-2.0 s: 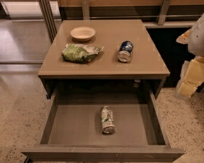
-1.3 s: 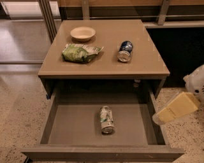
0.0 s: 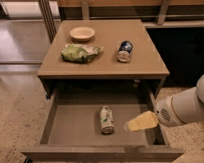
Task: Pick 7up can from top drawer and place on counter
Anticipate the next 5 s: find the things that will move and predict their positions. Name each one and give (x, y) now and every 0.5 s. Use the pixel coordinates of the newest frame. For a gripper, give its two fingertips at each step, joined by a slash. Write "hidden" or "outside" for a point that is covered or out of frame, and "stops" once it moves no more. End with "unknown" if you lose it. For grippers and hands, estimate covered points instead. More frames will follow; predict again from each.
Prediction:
robot gripper with yellow fingers: (126, 128)/(167, 99) (106, 133)/(146, 107) (95, 135)/(134, 110) (90, 133)/(127, 110) (88, 125)/(124, 106) (86, 118)/(121, 104) (85, 120)/(120, 107) (86, 124)/(120, 112) (87, 128)/(119, 117) (94, 125)/(115, 118) (97, 123)/(113, 119)

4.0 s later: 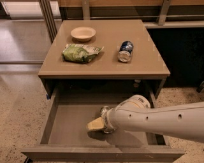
silver and green 7up can: (107, 120) (106, 120) (106, 120) (106, 119) (103, 119) (105, 113) (117, 99) (127, 84) (129, 77) (133, 66) (139, 45)
robot gripper with yellow fingers: (87, 128)/(119, 117) (94, 125)/(115, 118) (97, 123)/(113, 119) (98, 123)/(113, 119) (96, 122)/(110, 118) (97, 117)/(111, 112) (109, 103)/(122, 96) (120, 89)/(132, 81) (122, 83)/(134, 74) (125, 72)/(137, 63) (130, 52)/(143, 43)

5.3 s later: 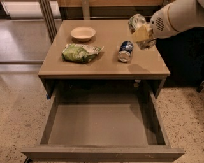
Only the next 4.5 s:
silver and green 7up can: (142, 32) (144, 28) (148, 31) (146, 36) (145, 40) (142, 44) (142, 46) (140, 48) (139, 49) (138, 49)
robot gripper with yellow fingers: (133, 39)/(147, 31) (135, 33)/(149, 27) (139, 35)/(153, 30) (137, 40)/(152, 35) (136, 44)/(150, 39) (134, 48)/(148, 43) (133, 50)/(147, 45) (130, 52)/(146, 47) (128, 53)/(147, 47) (127, 53)/(149, 47)

